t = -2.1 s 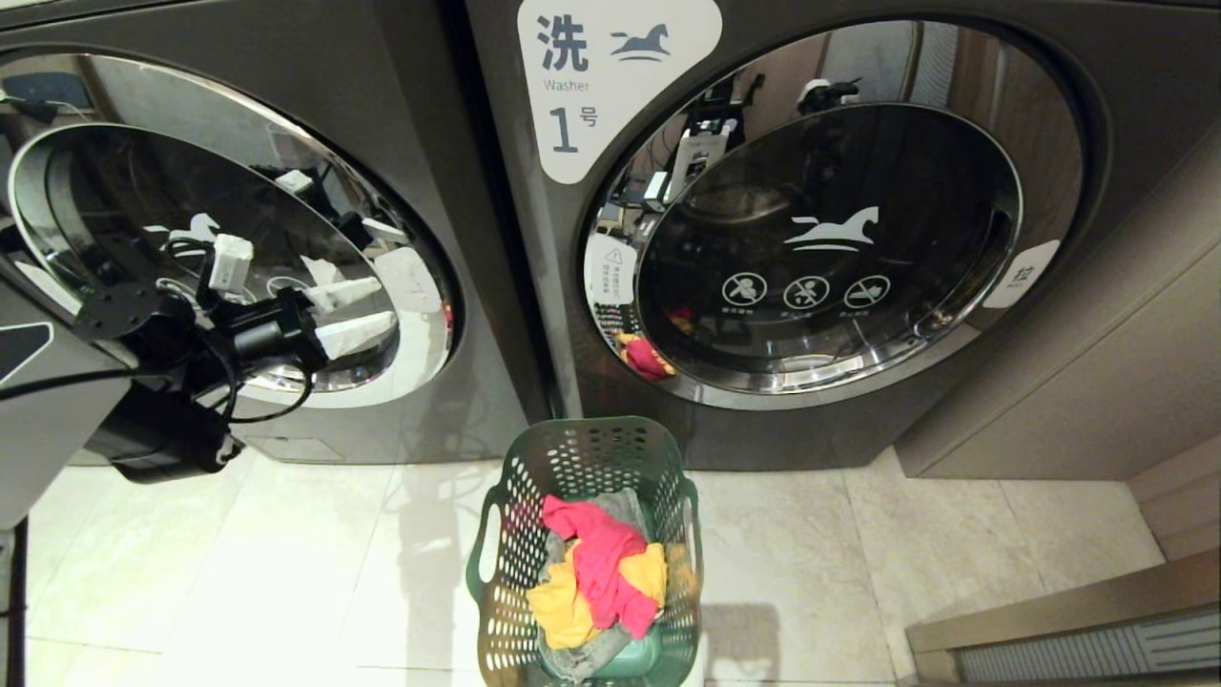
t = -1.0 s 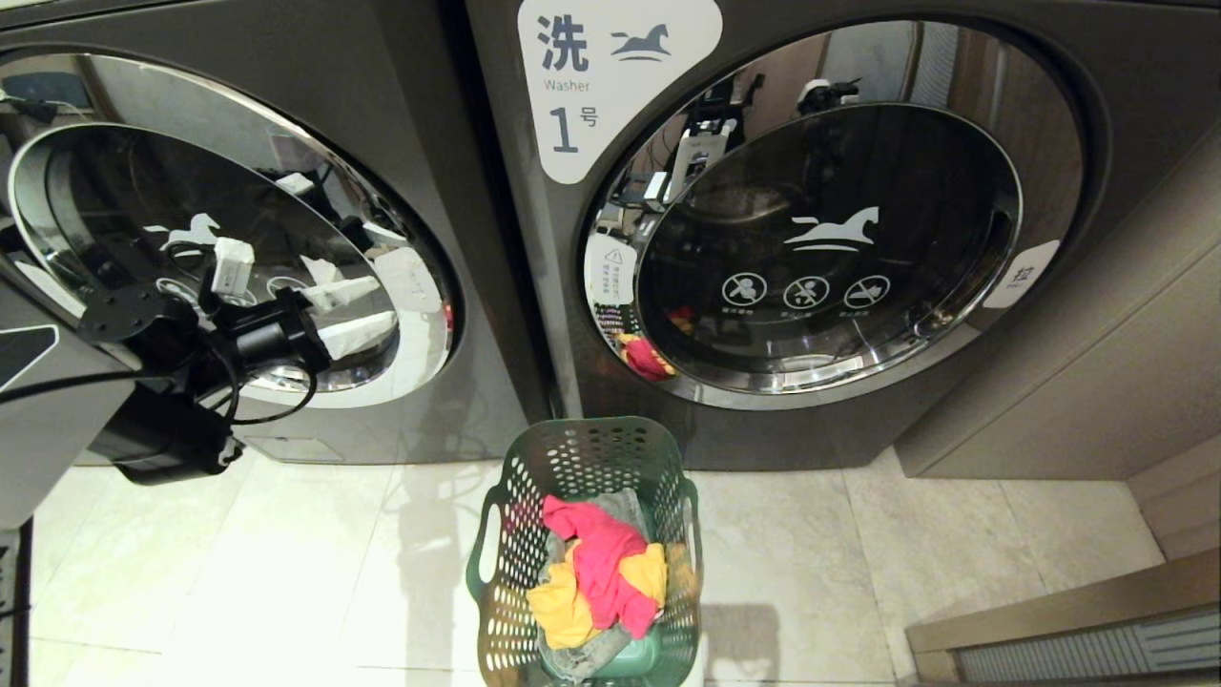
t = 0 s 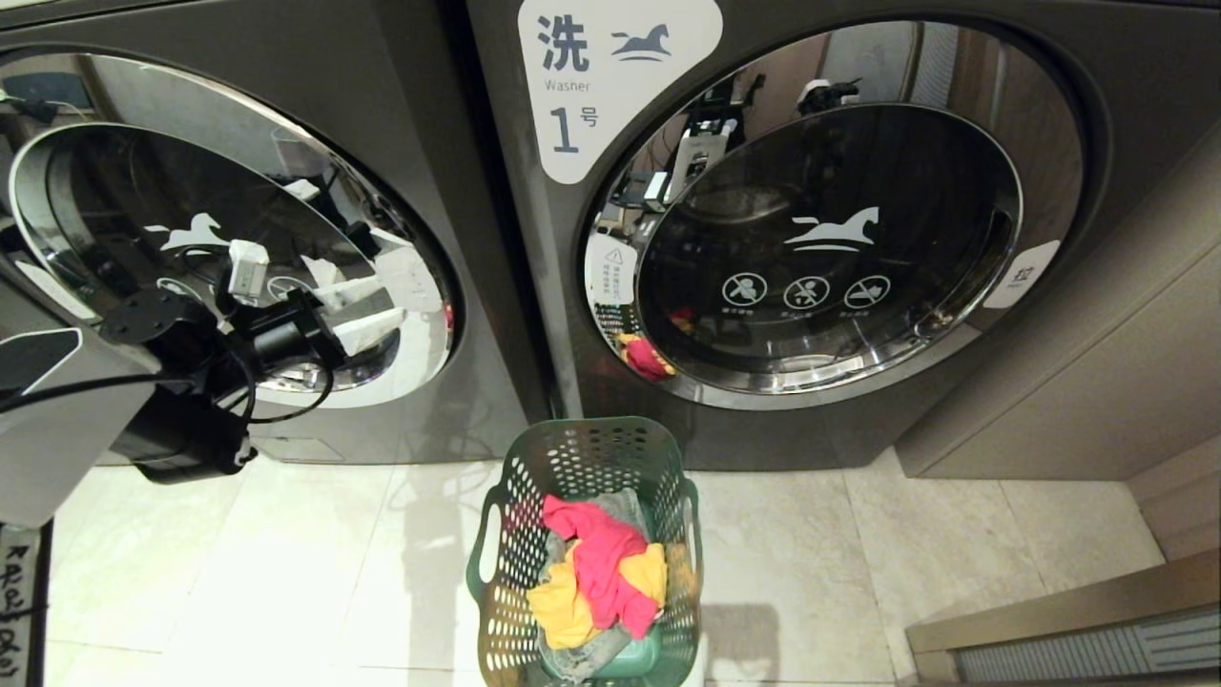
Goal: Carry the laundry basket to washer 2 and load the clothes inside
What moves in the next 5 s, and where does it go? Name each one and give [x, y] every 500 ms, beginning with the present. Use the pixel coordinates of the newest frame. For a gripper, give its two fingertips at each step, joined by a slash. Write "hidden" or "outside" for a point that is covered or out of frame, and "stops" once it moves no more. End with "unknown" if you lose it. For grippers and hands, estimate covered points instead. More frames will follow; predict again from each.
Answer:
round glass washer door: [210, 231] [210, 231] [210, 231] [201, 236] [179, 263] [138, 335] [87, 426] [46, 467] [37, 473] stops
robot's left gripper: [385, 284]/[406, 317] [391, 281]/[412, 316] [396, 285]/[415, 320] [400, 299]/[414, 335] [221, 331]/[245, 355] outside outside outside outside outside outside

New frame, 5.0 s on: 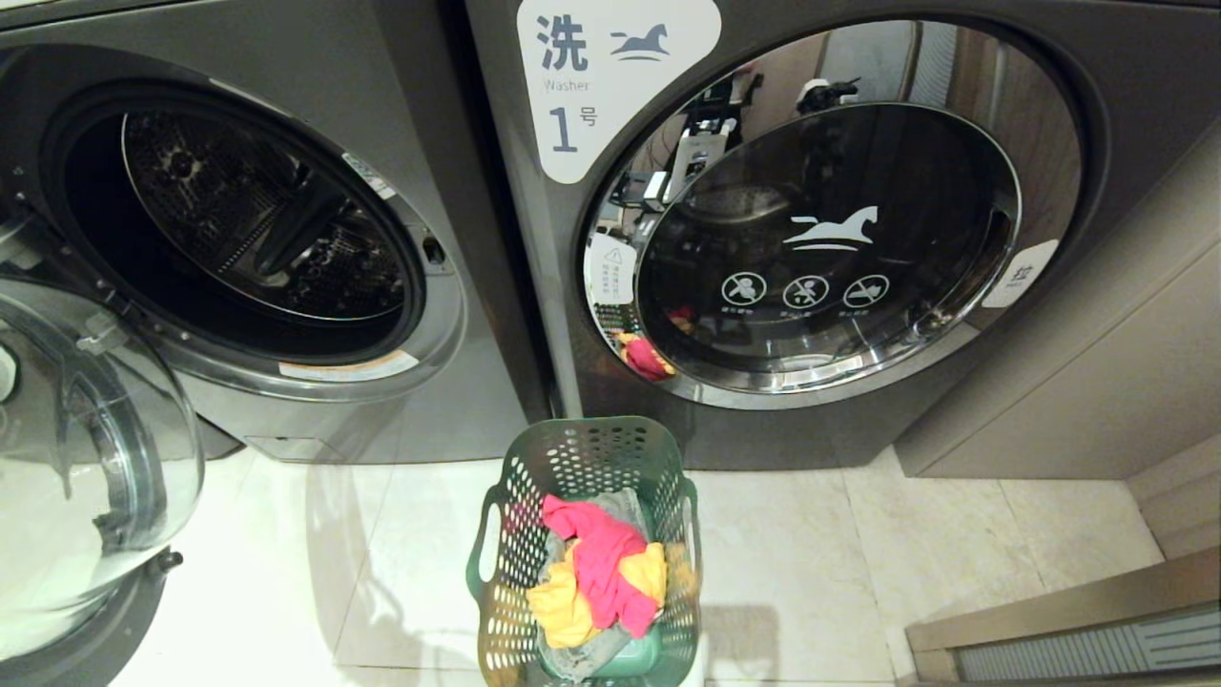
round glass washer door: [34, 473] [26, 471] [18, 469] [13, 460] [11, 440] [11, 415] [11, 392] [11, 393] [11, 395] [16, 400] [24, 407]
red garment: [603, 563] [603, 563] [603, 563] [603, 563] [603, 563] [603, 563] [603, 563] [603, 563] [603, 563] [603, 572] [604, 591]
yellow garment: [589, 593] [589, 593] [589, 593] [589, 593] [589, 593] [589, 593] [589, 593] [589, 593] [589, 593] [589, 603] [591, 625]
robot's left gripper: outside outside outside outside outside outside [94, 535]/[99, 534] outside outside stops

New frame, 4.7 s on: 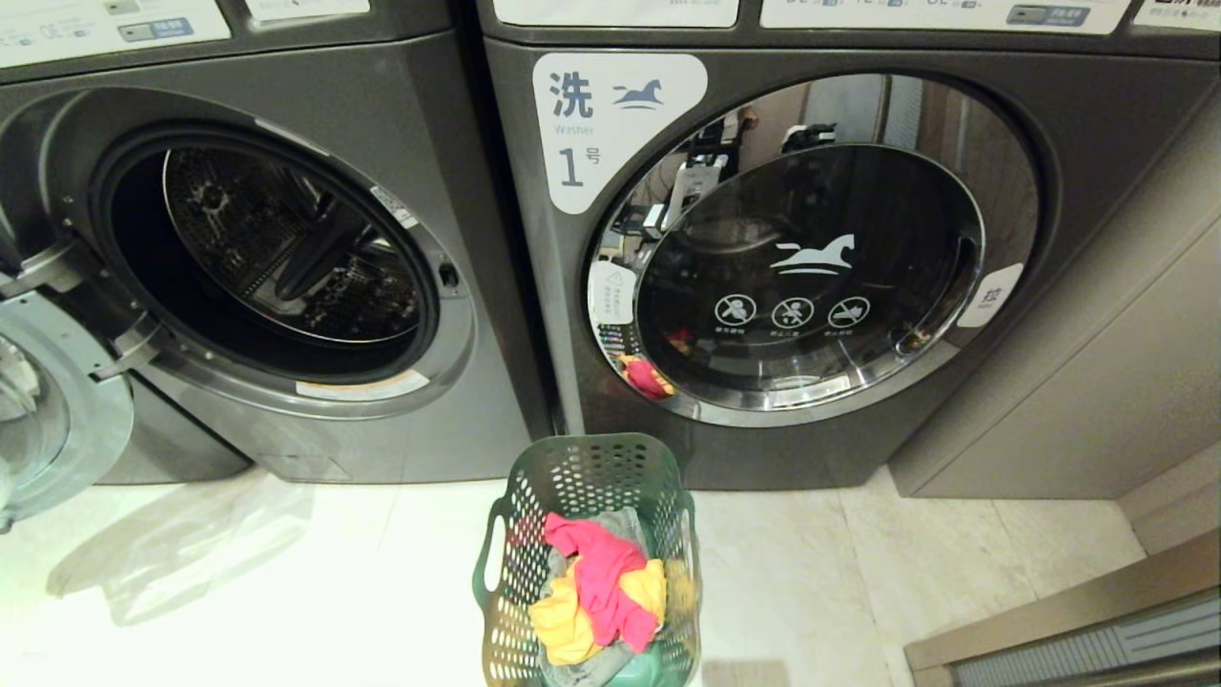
round glass washer door: [19, 405] [30, 409] [42, 422] [46, 426] [56, 431] [77, 433] [109, 437] [154, 441] [192, 442] [209, 437] [186, 418]
red garment: [603, 578] [605, 603] [605, 627] [608, 634] [630, 634] [675, 632] [731, 630] [786, 632] [837, 634] [863, 629] [865, 609]
yellow garment: [589, 611] [592, 637] [594, 659] [597, 664] [622, 664] [669, 664] [723, 662] [783, 660] [834, 657] [859, 650] [864, 629]

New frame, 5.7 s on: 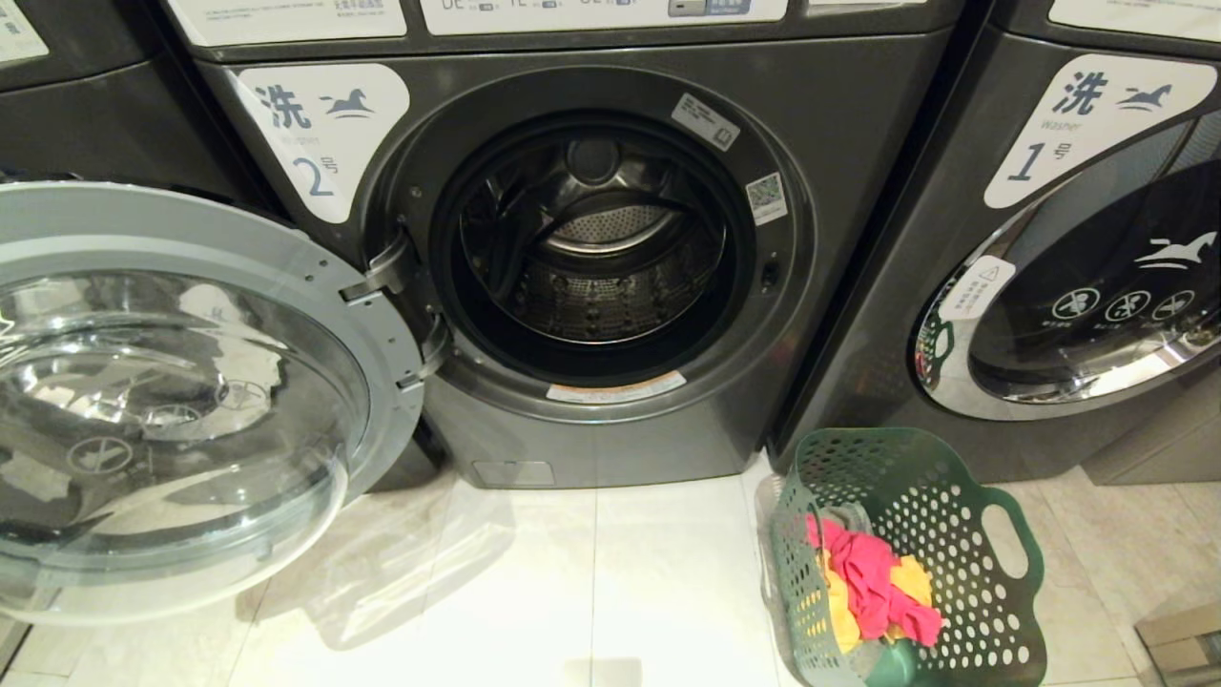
round glass washer door: [153, 391] [135, 379] [118, 366] stops
red garment: [868, 578] [877, 559] [885, 540] stops
yellow garment: [870, 597] [878, 578] [885, 559] stops
robot's right gripper: outside outside outside outside outside [1027, 606]/[1117, 612] [970, 558]/[1059, 575] [935, 541]/[1012, 555] [905, 574]/[968, 567] [887, 599]/[947, 589] [886, 579]/[949, 572]

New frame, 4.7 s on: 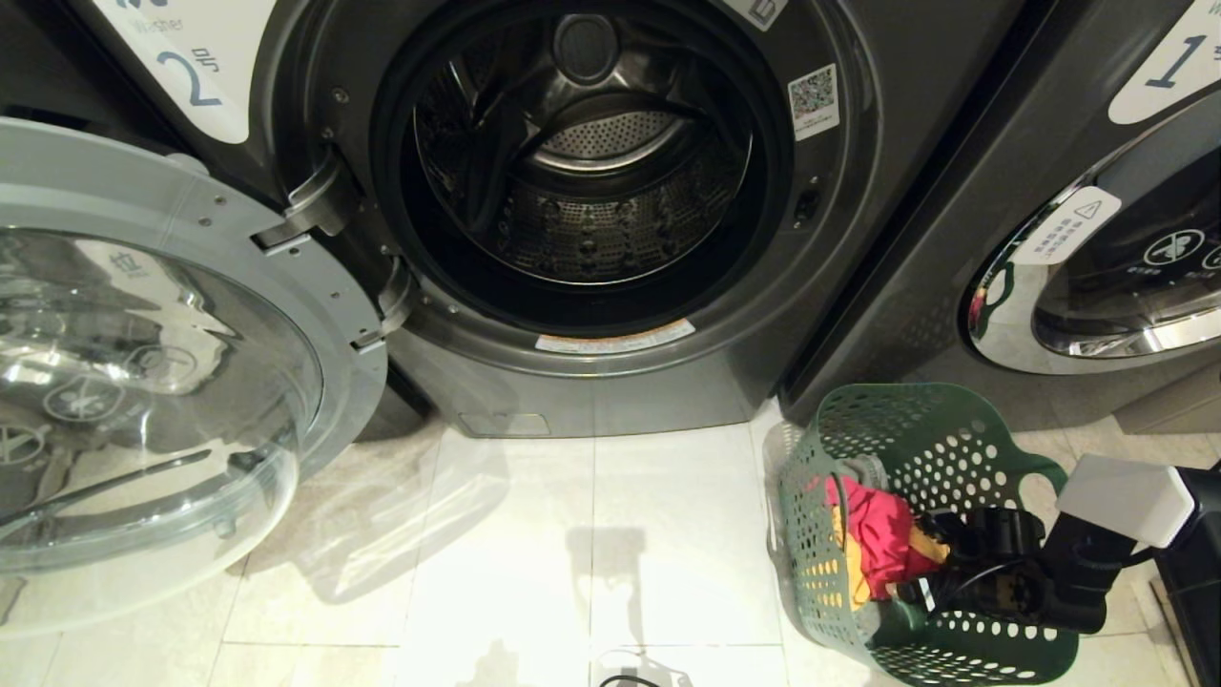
red garment: [885, 540] [884, 539] [885, 537] [887, 536] [904, 534] [944, 493] [1017, 340] [1016, 259] [876, 282] [761, 260] [698, 151]
yellow garment: [885, 559] [882, 559] [882, 559] [883, 559] [891, 559] [914, 534] [957, 409] [940, 360] [801, 397] [732, 369] [670, 265]
robot's right gripper: [890, 591]/[952, 581] [883, 579]/[944, 571] [894, 583]/[924, 580] [914, 584]/[918, 583] [945, 569]/[949, 568] [1001, 518]/[1006, 517] [1116, 345]/[1124, 344] [1139, 242]/[1148, 240] [972, 270]/[979, 267] [833, 245]/[840, 242] [735, 138]/[741, 137]

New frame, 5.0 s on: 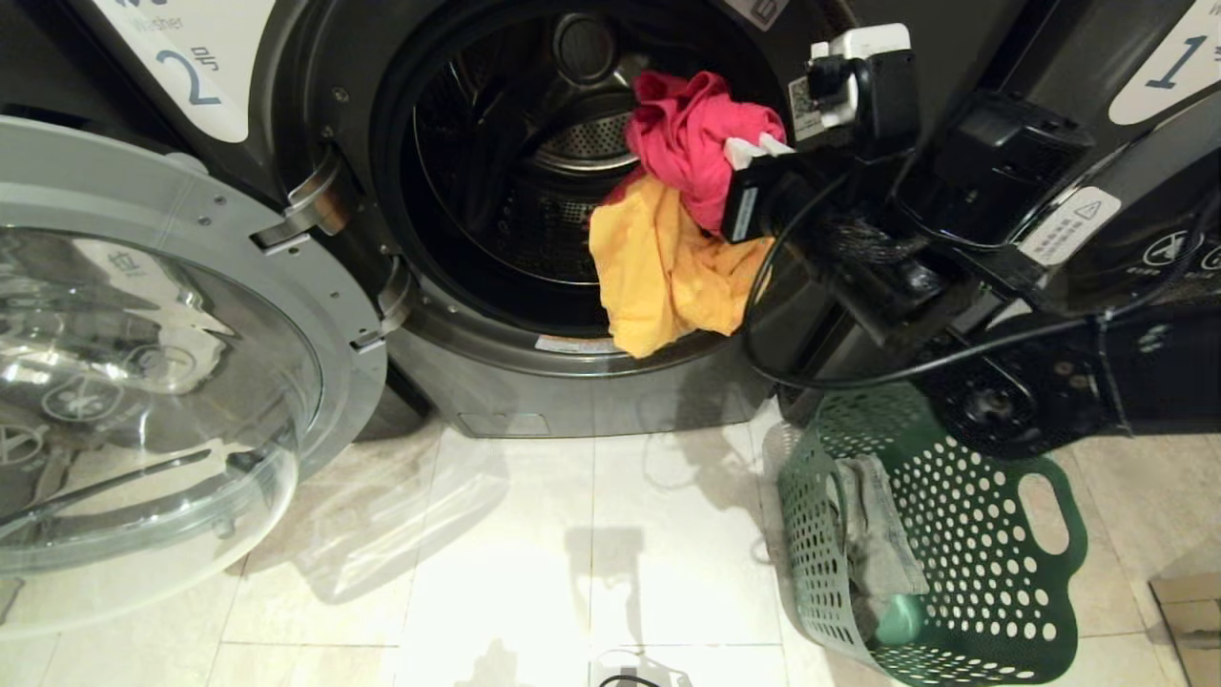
round glass washer door: [118, 366] [118, 366] [118, 366] [118, 366] [118, 366] [118, 366] [118, 366] [118, 366] [109, 403] [99, 439] [99, 439]
red garment: [698, 151] [668, 162] [638, 174] [611, 185] [622, 186] [629, 165] [629, 144] [626, 139] [611, 147] [593, 164] [586, 176]
yellow garment: [670, 265] [643, 273] [616, 281] [592, 288] [596, 287] [603, 276] [608, 266] [609, 263] [603, 276] [590, 292] [580, 298]
robot's right gripper: [735, 138]/[741, 137] [633, 149]/[640, 148] [603, 182]/[609, 181] [621, 191]/[627, 190] [632, 223]/[638, 222] [644, 170]/[650, 169] [650, 144]/[656, 143] [646, 143]/[652, 143] [625, 149]/[631, 148] [605, 169]/[611, 169] [598, 189]/[605, 188]

